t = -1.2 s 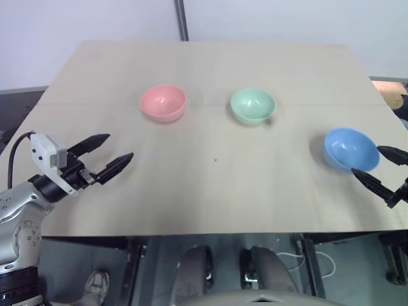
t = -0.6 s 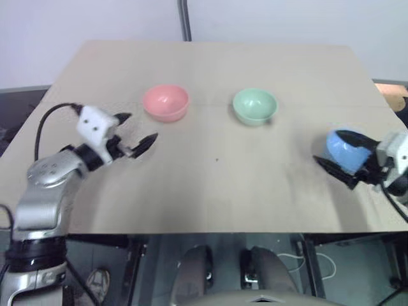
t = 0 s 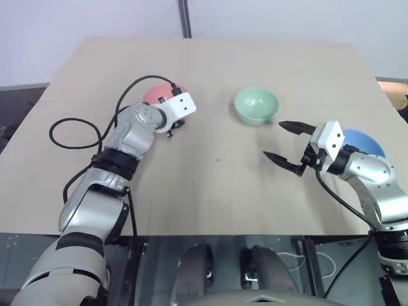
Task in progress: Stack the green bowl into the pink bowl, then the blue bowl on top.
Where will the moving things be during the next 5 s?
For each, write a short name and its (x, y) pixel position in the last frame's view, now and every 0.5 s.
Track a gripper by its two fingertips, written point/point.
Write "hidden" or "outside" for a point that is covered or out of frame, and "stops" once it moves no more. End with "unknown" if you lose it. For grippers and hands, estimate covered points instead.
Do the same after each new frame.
pink bowl: (164, 103) (180, 120) (204, 149) (208, 150) (210, 151) stops
green bowl: (253, 106) (253, 106) (253, 106) (255, 104) (259, 100) (247, 111) (212, 146) stops
blue bowl: (351, 150) (351, 150) (351, 150) (351, 150) (351, 150) (351, 150) (351, 150) (351, 150) (351, 150) (308, 149) (255, 147)
left gripper: (171, 106)/(185, 122) (192, 118)/(196, 135) (213, 131)/(214, 160) (195, 118)/(203, 150) (176, 119)/(189, 149) (159, 119)/(176, 146) (148, 117)/(166, 140) (164, 118)/(181, 144) (177, 117)/(190, 145) (171, 116)/(187, 143) (162, 114)/(181, 140)
right gripper: (278, 123)/(263, 152) (288, 121)/(270, 149) (296, 118)/(274, 145) (284, 109)/(267, 131) (272, 110)/(261, 123) (250, 116)/(245, 129) (214, 129)/(215, 157) (287, 106)/(270, 136) (329, 137)/(317, 149) (298, 140)/(290, 157) (253, 135)/(248, 161)

